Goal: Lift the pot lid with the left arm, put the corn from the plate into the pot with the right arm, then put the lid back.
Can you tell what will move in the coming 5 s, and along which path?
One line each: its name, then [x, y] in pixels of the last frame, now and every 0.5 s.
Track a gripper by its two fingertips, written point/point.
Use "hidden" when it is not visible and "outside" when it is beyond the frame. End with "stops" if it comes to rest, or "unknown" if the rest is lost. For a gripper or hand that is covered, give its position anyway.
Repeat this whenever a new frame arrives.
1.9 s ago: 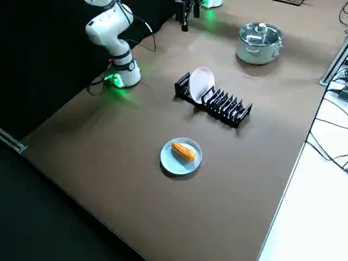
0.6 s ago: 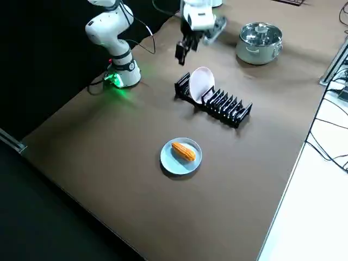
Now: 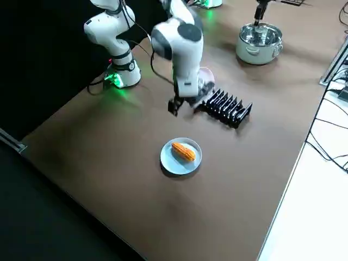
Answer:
orange corn cob: [183, 152] [183, 152] [183, 152] [183, 152] [185, 145] [204, 96] [221, 52] [229, 42] [238, 33] [247, 26] [258, 32]
glass pot lid: [260, 34] [260, 34] [260, 34] [260, 34] [260, 34] [260, 34] [262, 33] [273, 21] [284, 9] [292, 1] [288, 5]
left gripper: [175, 115]/[187, 103] [176, 132]/[187, 120] [177, 150]/[187, 137] [179, 160]/[187, 149] [184, 150]/[187, 143] [204, 101]/[207, 94] [222, 58]/[225, 51] [230, 48]/[233, 41] [238, 38]/[241, 32] [246, 31]/[249, 25] [257, 36]/[260, 30]
right gripper: [256, 26]/[260, 19] [257, 27]/[261, 21] [257, 29]/[261, 23] [258, 30]/[261, 25] [259, 30]/[262, 26] [260, 30]/[262, 26] [260, 30]/[262, 26] outside outside outside [286, 2]/[288, 0]

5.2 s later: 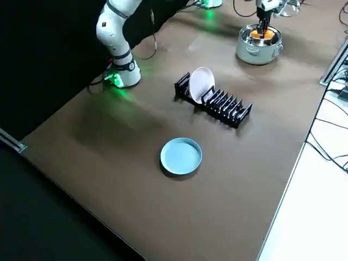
orange corn cob: [262, 34] [260, 38] [258, 41] stops
glass pot lid: [286, 7] [284, 8] [282, 9] [279, 9] [272, 10] [267, 13] [264, 21] [262, 29] [260, 34] stops
left gripper: [262, 38]/[264, 32] [260, 41]/[265, 34] [259, 44]/[265, 36] [258, 43]/[267, 35] [260, 35]/[268, 28] [257, 29]/[265, 22] [243, 28]/[251, 18] [229, 26]/[237, 15] [218, 24]/[227, 12] [214, 20]/[223, 9] [213, 21]/[222, 9]
right gripper: [286, 2]/[288, 0] [284, 3]/[286, 0] [282, 4]/[285, 0] [279, 5]/[281, 1] [272, 5]/[274, 1] [266, 9]/[268, 4] [264, 17]/[266, 12] [262, 25]/[264, 20] [262, 28]/[265, 23] [267, 26]/[270, 19] outside

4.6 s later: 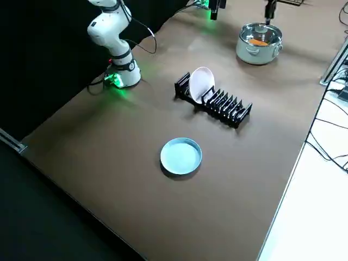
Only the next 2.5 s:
left gripper: [213, 20]/[222, 8] [213, 21]/[222, 9] [209, 26]/[220, 13] [203, 33]/[218, 18] stops

